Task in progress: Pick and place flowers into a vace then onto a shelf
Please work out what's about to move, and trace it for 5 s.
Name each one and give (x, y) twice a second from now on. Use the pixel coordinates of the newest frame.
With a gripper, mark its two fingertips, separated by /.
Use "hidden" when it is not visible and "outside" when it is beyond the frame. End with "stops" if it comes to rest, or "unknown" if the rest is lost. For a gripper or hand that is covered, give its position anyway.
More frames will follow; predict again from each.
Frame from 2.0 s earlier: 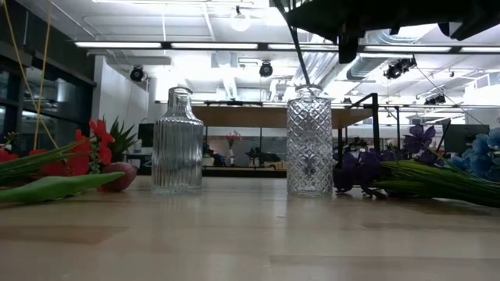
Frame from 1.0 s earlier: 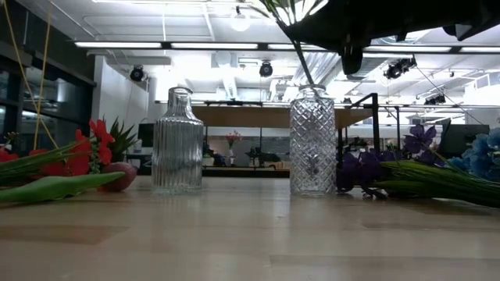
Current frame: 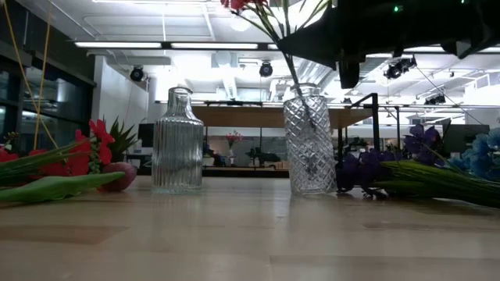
pinkish-red flower bunch: (283, 42) (292, 47) (299, 45) (304, 51) (309, 57) (313, 61) stops
diamond-pattern glass vase: (309, 142) (318, 142) stops
robot's right gripper: (280, 45)/(280, 46) (294, 57)/(295, 58) (298, 56)/(300, 59) (297, 55)/(301, 62) (296, 51)/(300, 63) (317, 48)/(321, 60) (355, 46)/(353, 62) outside outside outside outside

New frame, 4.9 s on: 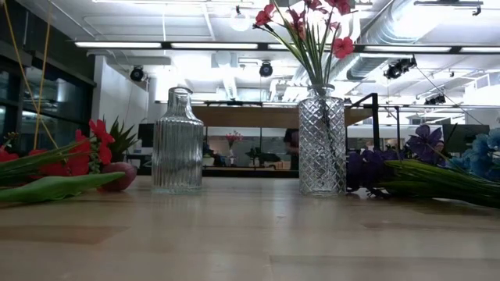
red flower bunch: (48, 160) (48, 160) (48, 160) (48, 160) (49, 160) (50, 161) (51, 162) (39, 132) (27, 102) hidden hidden

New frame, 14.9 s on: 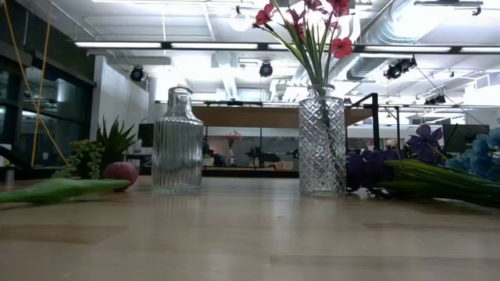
red flower bunch: hidden hidden hidden hidden hidden hidden hidden hidden hidden (394, 2) (378, 3)

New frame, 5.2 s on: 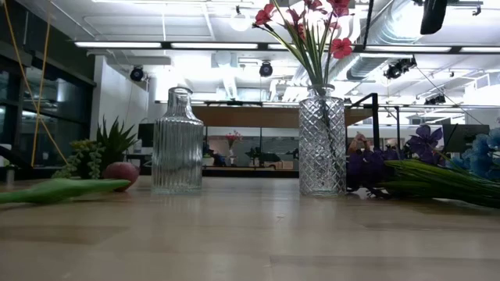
red flower bunch: (371, 4) (364, 7) (356, 9) (350, 12) (347, 18) (343, 21) (341, 23) (335, 23) (331, 25) (329, 30) (328, 33)
robot's right gripper: outside (361, 0)/(361, 0) (354, 14)/(354, 14) (344, 16)/(344, 16) (343, 21)/(343, 21) (339, 26)/(339, 26) (337, 29)/(337, 29) (326, 26)/(326, 26) (326, 36)/(326, 36) (325, 39)/(325, 39) (323, 40)/(325, 48)

